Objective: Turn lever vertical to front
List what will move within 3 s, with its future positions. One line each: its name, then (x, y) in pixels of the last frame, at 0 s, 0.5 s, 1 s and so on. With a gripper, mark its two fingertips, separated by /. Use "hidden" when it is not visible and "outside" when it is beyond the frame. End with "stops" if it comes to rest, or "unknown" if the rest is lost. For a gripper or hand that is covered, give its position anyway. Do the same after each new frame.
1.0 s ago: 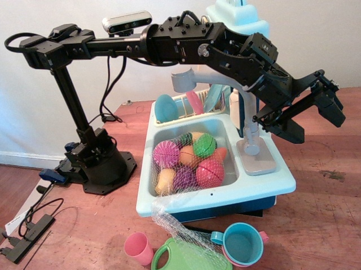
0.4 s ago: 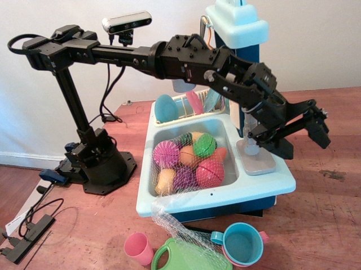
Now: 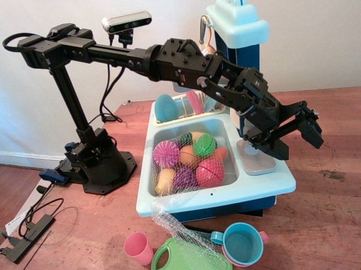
gray faucet lever: (250, 141) (250, 141) (249, 142) (246, 144) (243, 146) stops
black robot gripper: (285, 156)/(320, 145) (281, 156)/(313, 144) (283, 148)/(316, 134) (266, 145)/(293, 131) (246, 143)/(269, 129) (220, 144)/(239, 131) (184, 137)/(200, 123)

